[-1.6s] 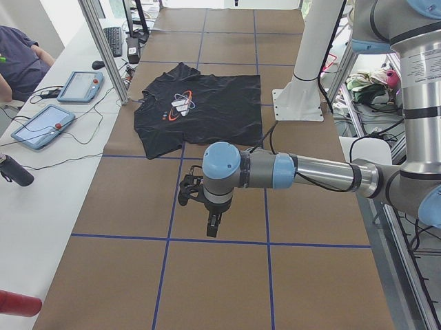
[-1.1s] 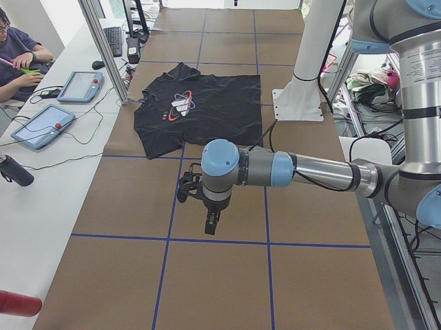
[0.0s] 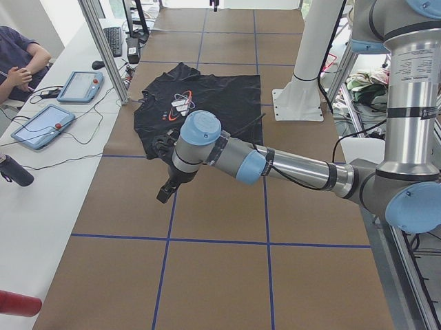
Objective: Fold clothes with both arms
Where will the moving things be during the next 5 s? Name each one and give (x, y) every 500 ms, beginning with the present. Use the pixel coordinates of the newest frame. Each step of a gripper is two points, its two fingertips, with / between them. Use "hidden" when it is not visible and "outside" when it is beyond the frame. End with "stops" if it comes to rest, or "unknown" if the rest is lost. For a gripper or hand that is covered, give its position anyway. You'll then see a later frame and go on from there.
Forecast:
robot's left gripper: (164, 199)/(181, 180) (148, 181)/(163, 163) (156, 164)/(168, 147) (158, 161)/(170, 144) stops
robot's right gripper: (214, 11)/(210, 6) (197, 19)/(193, 14) (182, 34)/(181, 29) (176, 56)/(176, 51) (177, 65)/(177, 59) (178, 65)/(178, 60) (180, 65)/(179, 61) (180, 64)/(180, 62) (180, 64)/(180, 63) (177, 63)/(177, 63) (170, 71)/(170, 71)

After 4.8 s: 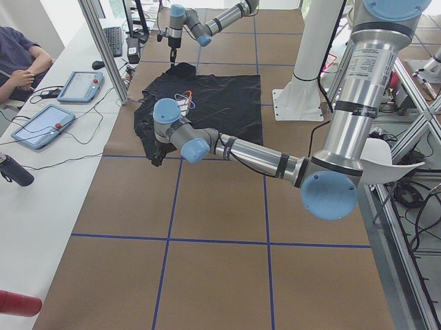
robot's left gripper: (159, 163)/(171, 147) (160, 163)/(172, 147) (160, 163)/(172, 147) (158, 163)/(170, 146) (147, 164)/(156, 148) (143, 161)/(150, 146) (144, 160)/(148, 146) (145, 161)/(149, 149) (147, 162)/(150, 152) (147, 159)/(149, 154) (148, 153)/(148, 153)
robot's right gripper: (172, 67)/(172, 67) (168, 78)/(168, 78) (168, 84)/(168, 84) (166, 88)/(168, 83) (164, 83)/(167, 74) (168, 68)/(169, 60) (177, 56)/(176, 49) stops

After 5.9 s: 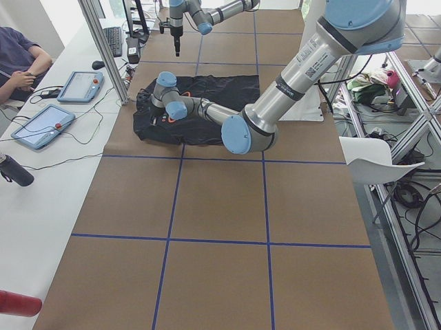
robot's left gripper: (151, 127)/(151, 126) (160, 112)/(160, 112) (161, 109)/(161, 108) (167, 107)/(169, 96) (189, 119)/(192, 104) (218, 131)/(220, 116) (244, 139)/(244, 124) (257, 144)/(256, 129) (259, 144)/(258, 133) (259, 144)/(258, 136) (259, 144)/(258, 138)
robot's right gripper: (178, 56)/(177, 48) (178, 56)/(177, 48) (178, 56)/(177, 49) (180, 58)/(180, 51) (200, 63)/(200, 57) (231, 64)/(230, 58) (244, 63)/(244, 57) stops

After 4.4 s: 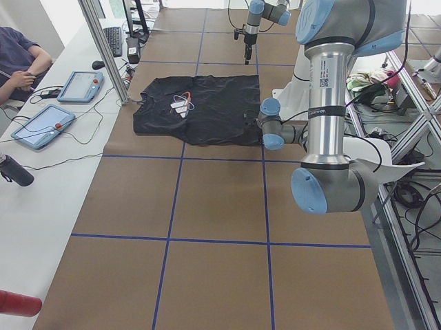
robot's right gripper: (246, 64)/(246, 57) (246, 64)/(246, 57) (246, 64)/(246, 57) (249, 67)/(249, 60) (256, 75)/(256, 68) (257, 77)/(257, 71) (257, 76)/(257, 74) stops

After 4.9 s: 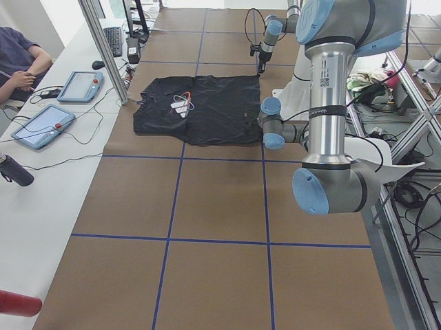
black printed T-shirt: (201, 110) (207, 108) (214, 106) (212, 108) (206, 110) (200, 109) (196, 107) (193, 106) (190, 108) (189, 110) (188, 112)
robot's left gripper: (260, 139)/(260, 139) (263, 133)/(263, 133) (279, 114)/(279, 114) (280, 109)/(280, 108) (248, 114)/(248, 113) (215, 112)/(215, 112) (196, 103)/(196, 103) (177, 108)/(177, 108) (162, 122)/(162, 121) (159, 137)/(159, 137) (159, 141)/(159, 141)
robot's right gripper: (258, 76)/(258, 76) (259, 72)/(259, 72) (267, 60)/(267, 60) (271, 55)/(271, 55) (250, 60)/(250, 60) (224, 55)/(224, 55) (209, 48)/(209, 48) (194, 48)/(194, 48) (181, 57)/(181, 57) (178, 64)/(178, 64) (177, 64)/(177, 64)

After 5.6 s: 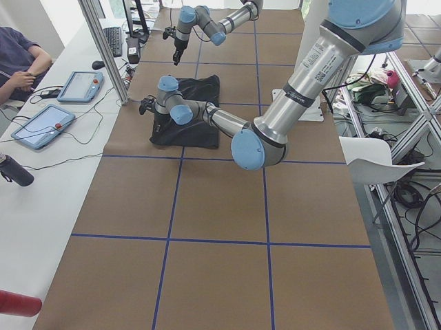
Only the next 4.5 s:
black printed T-shirt: (187, 112) (187, 112) (187, 112) (187, 112) (187, 112) (187, 112) (188, 114) (188, 117) (182, 122) (176, 128)
robot's left gripper: (157, 139)/(160, 132) (168, 141)/(174, 128) (186, 146)/(192, 132) (206, 148)/(210, 133) (213, 147)/(216, 134) (217, 146)/(218, 141) (218, 143)/(218, 142) (216, 148)/(217, 147) (192, 167)/(192, 166) (148, 170)/(149, 169)
robot's right gripper: (176, 64)/(177, 61) (177, 62)/(181, 54) (182, 62)/(185, 54) (183, 62)/(186, 55) (184, 63)/(187, 55) (185, 63)/(188, 55) (185, 63)/(188, 56) (186, 64)/(189, 57) (188, 66)/(191, 59) (189, 67)/(191, 60)

